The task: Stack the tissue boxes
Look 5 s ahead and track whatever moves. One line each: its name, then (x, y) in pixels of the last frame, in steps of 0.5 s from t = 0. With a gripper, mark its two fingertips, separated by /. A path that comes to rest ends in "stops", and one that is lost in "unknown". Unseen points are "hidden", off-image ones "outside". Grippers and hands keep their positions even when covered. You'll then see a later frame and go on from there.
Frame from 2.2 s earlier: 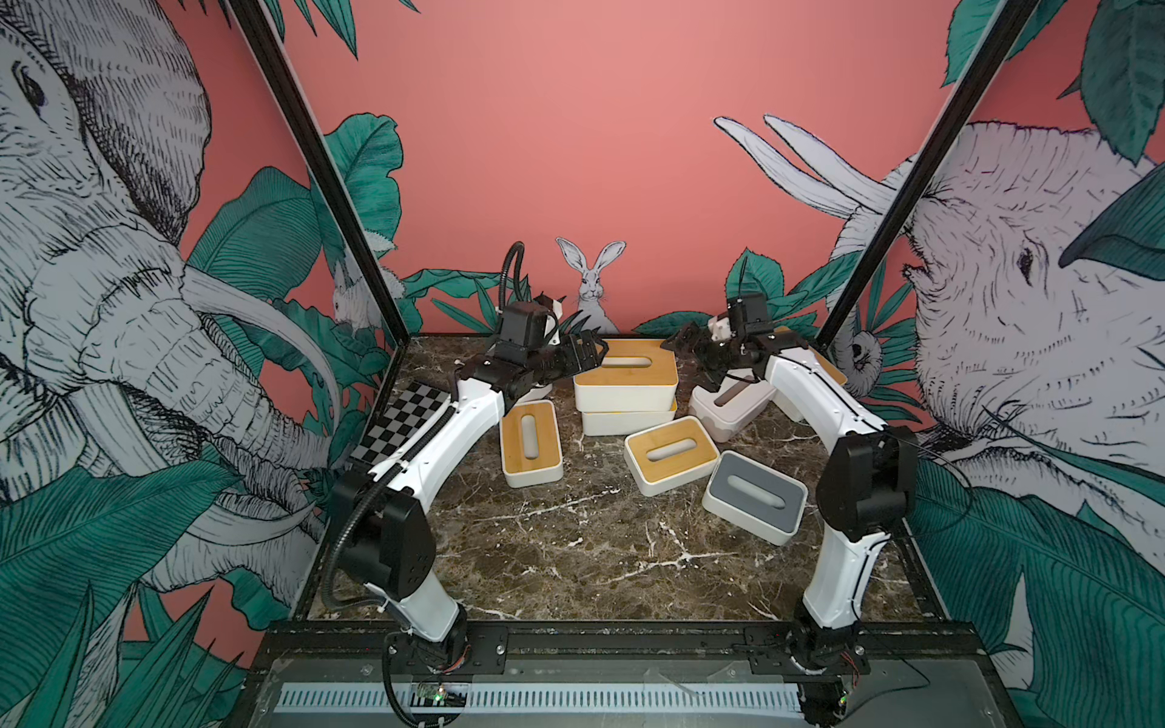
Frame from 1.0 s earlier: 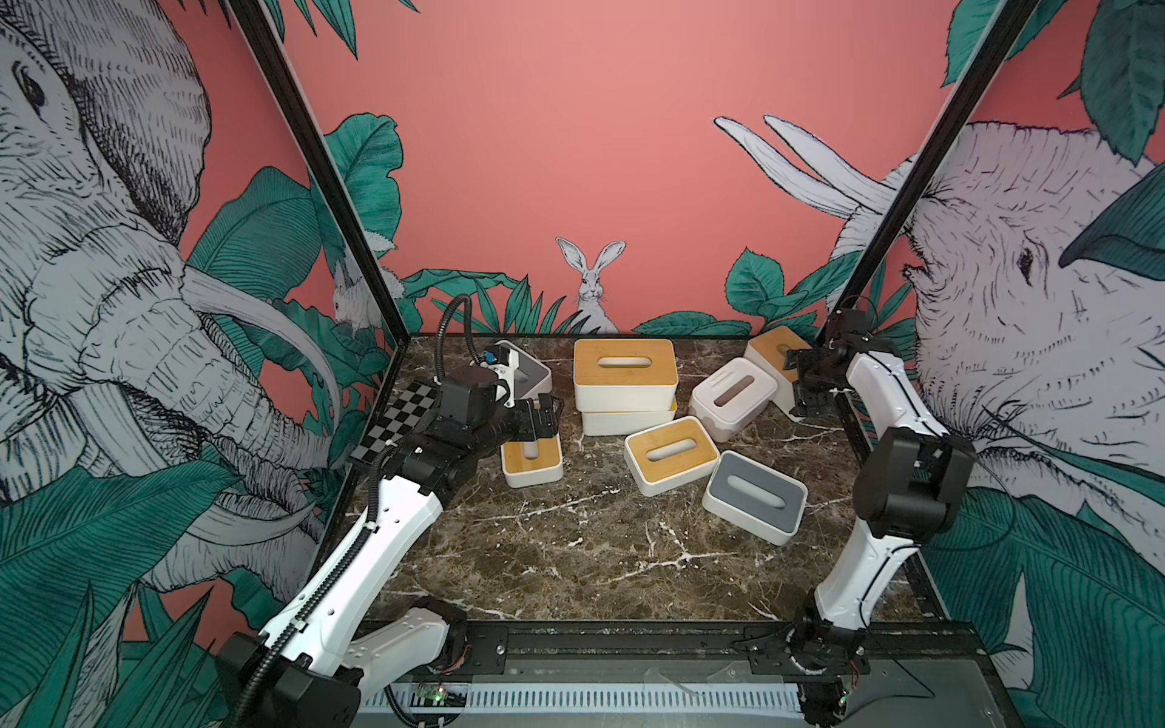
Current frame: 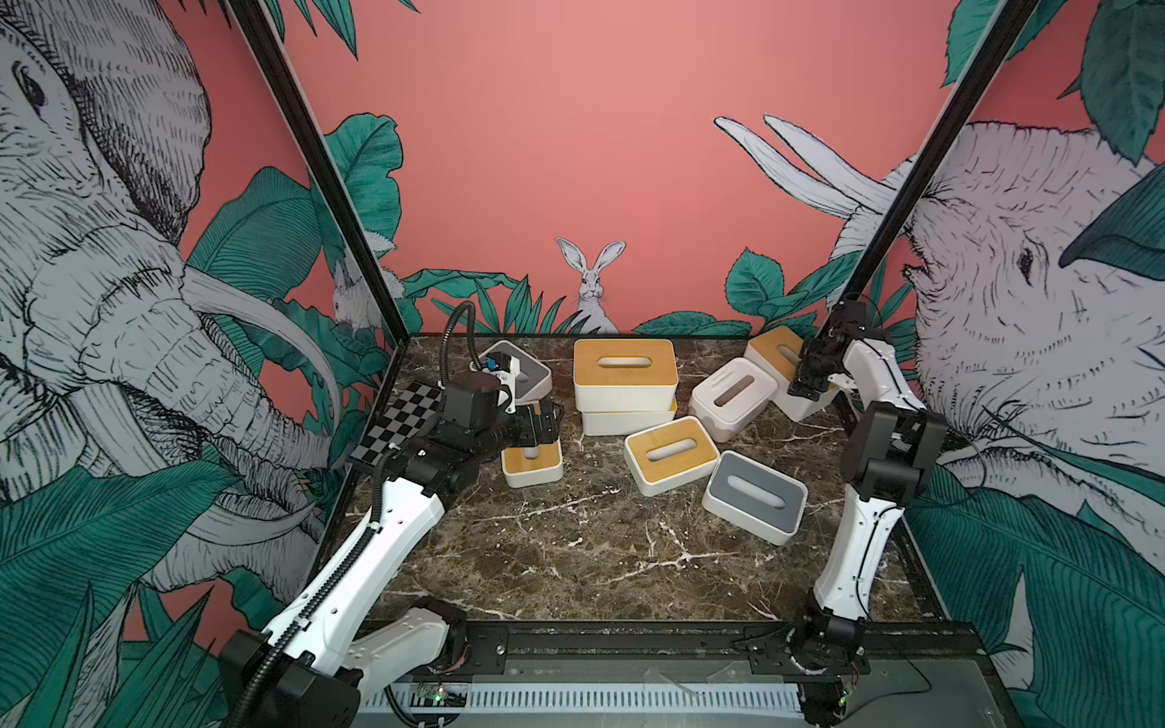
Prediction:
large white tissue box with bamboo lid: (794, 373) (792, 373) (791, 373) (790, 372) (794, 364) (798, 351) (794, 344) (774, 331) (712, 320) (672, 324) (640, 334)
robot's left gripper: (519, 412)/(563, 410) (519, 417)/(562, 413) (518, 423)/(562, 418) (518, 423)/(561, 417) (518, 425)/(561, 420) (518, 426)/(561, 420) (528, 422)/(569, 416) (557, 408)/(591, 399) (551, 401)/(587, 394) (543, 402)/(579, 394) (539, 403)/(578, 398)
robot's right gripper: (803, 358)/(792, 392) (809, 365)/(796, 396) (807, 376)/(796, 402) (804, 375)/(796, 394) (809, 372)/(801, 390) (817, 350)/(809, 370) (806, 356)/(800, 378) (787, 342)/(781, 365) (733, 322)/(730, 348) (690, 331)/(691, 357) (656, 343)/(659, 367)

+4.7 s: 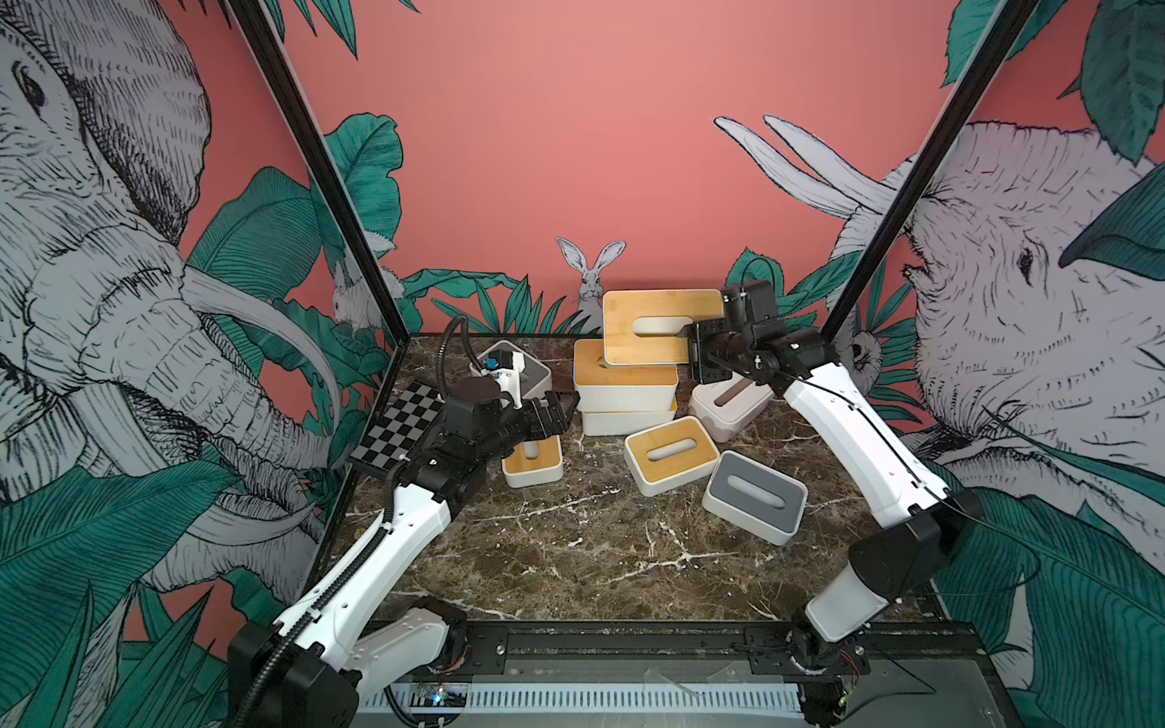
large white tissue box with bamboo lid: (663, 328) (632, 336) (620, 342) (623, 342) stops
robot's left gripper: (541, 403)/(579, 397) (539, 403)/(578, 399) (538, 412)/(576, 408) (535, 413)/(573, 408) (529, 396)/(569, 391) (542, 347)/(580, 335) (563, 331)/(602, 321) (574, 331)/(613, 322) (576, 331)/(615, 323) (576, 333)/(615, 325) (571, 339)/(610, 330)
robot's right gripper: (678, 336)/(680, 361) (651, 339)/(653, 363) (642, 346)/(645, 371) (641, 327)/(642, 357) (651, 309)/(656, 349) (701, 310)/(730, 349) (665, 313)/(697, 340) (655, 303)/(682, 331) (653, 307)/(678, 337) stops

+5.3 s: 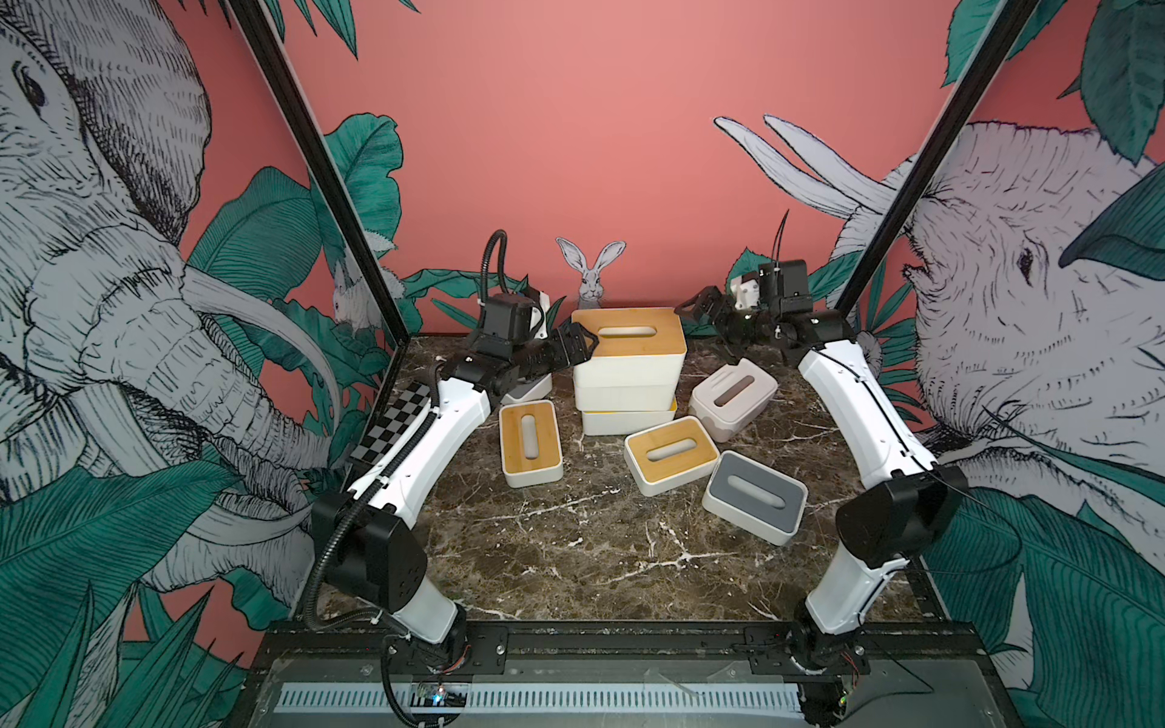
robot's left gripper: (561, 355)/(598, 341) (571, 382)/(607, 365) (593, 373)/(627, 356) (595, 367)/(630, 351) (590, 367)/(626, 351) (541, 369)/(556, 355) (561, 379)/(563, 376) (574, 377)/(576, 373) (580, 378)/(584, 374) (575, 377)/(579, 372) (541, 372)/(555, 359)
robot's right gripper: (676, 310)/(701, 342) (686, 318)/(712, 350) (686, 328)/(711, 360) (687, 324)/(711, 357) (690, 329)/(713, 361) (702, 344)/(717, 370) (697, 358)/(706, 376) (692, 363)/(701, 382) (688, 364)/(697, 383) (692, 360)/(702, 379) (700, 360)/(710, 380)

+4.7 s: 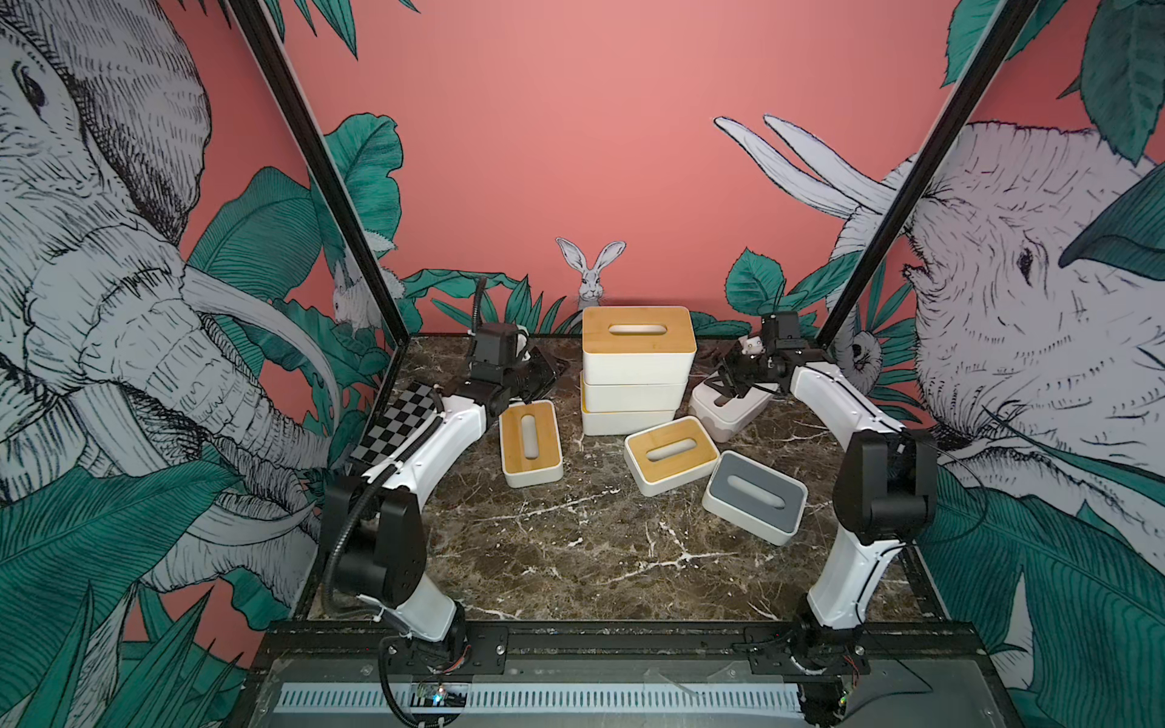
small white tissue box with yellow lid: (531, 442) (531, 442) (531, 442) (531, 442) (531, 442) (526, 451) (524, 443) (523, 431) (519, 421) (516, 414) (520, 410)
robot's left gripper: (564, 370)/(569, 365) (523, 382)/(552, 363) (479, 429)/(525, 417) (488, 436)/(527, 430) (496, 438)/(525, 431) (497, 462)/(518, 454) (500, 466)/(520, 454) (499, 460)/(513, 439) (508, 451)/(518, 427) (507, 443)/(515, 419) (511, 441)/(518, 417)
robot's right gripper: (695, 361)/(705, 380) (707, 356)/(721, 380) (740, 364)/(769, 394) (745, 375)/(774, 402) (744, 374)/(771, 401) (738, 377)/(764, 404) (697, 396)/(726, 412) (626, 421)/(657, 421) (542, 416)/(577, 406) (534, 409)/(564, 405) (537, 407)/(558, 405)

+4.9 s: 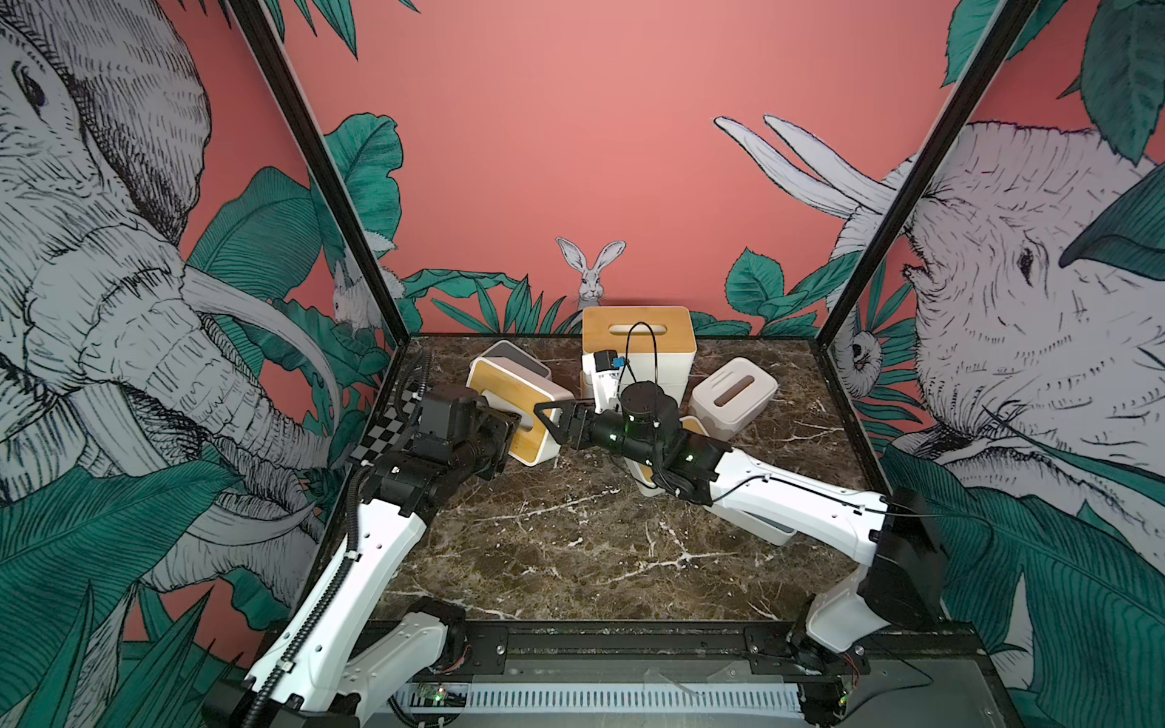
small white tissue box with yellow lid: (519, 409) (527, 411) (532, 388) (544, 356) (587, 334) (630, 312) (641, 309) (643, 311) stops
robot's left gripper: (511, 440)/(518, 416) (514, 442)/(521, 415) (502, 446)/(516, 401) (441, 417)/(476, 382) (457, 402)/(502, 377) (465, 401)/(509, 377) (467, 403)/(510, 379) (469, 403)/(512, 378) (477, 395)/(519, 370) (508, 356)/(550, 337) (561, 313)/(596, 296)
robot's right gripper: (536, 407)/(558, 404) (541, 408)/(563, 406) (545, 397)/(568, 395) (573, 325)/(593, 331) (662, 274)/(671, 292) (671, 284)/(679, 302) (672, 288)/(680, 307) (675, 288)/(684, 309) (686, 286)/(699, 312) (702, 287)/(725, 318) (697, 298)/(723, 326)

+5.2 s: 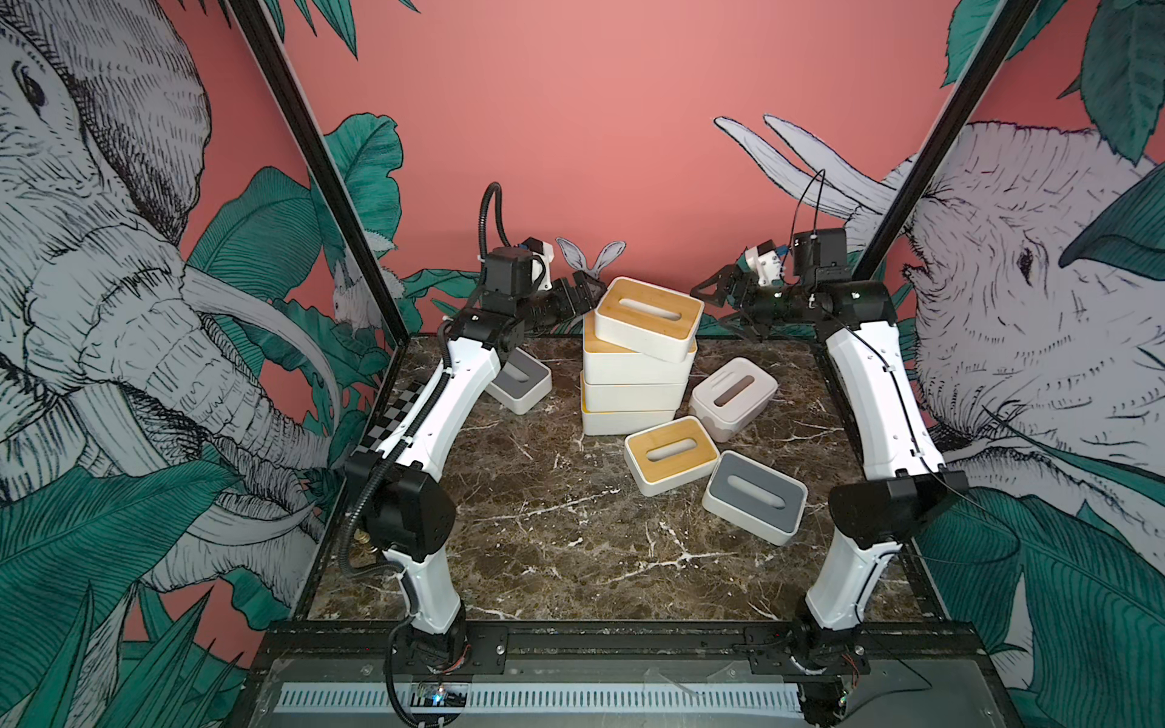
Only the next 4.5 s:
robot's left gripper: (573, 305)/(607, 288) (596, 304)/(629, 288) (598, 308)/(630, 291) (597, 314)/(630, 297) (598, 317)/(631, 299) (598, 317)/(631, 298) (565, 321)/(602, 303) (485, 374)/(526, 348) (484, 380)/(516, 356) (483, 384)/(509, 363)
robot's right gripper: (693, 293)/(719, 321) (685, 280)/(708, 310) (675, 276)/(698, 307) (674, 267)/(694, 300) (673, 260)/(691, 294) (668, 255)/(685, 288) (682, 259)/(703, 292) (741, 285)/(779, 311) (755, 352)/(793, 371) (743, 359)/(778, 378)

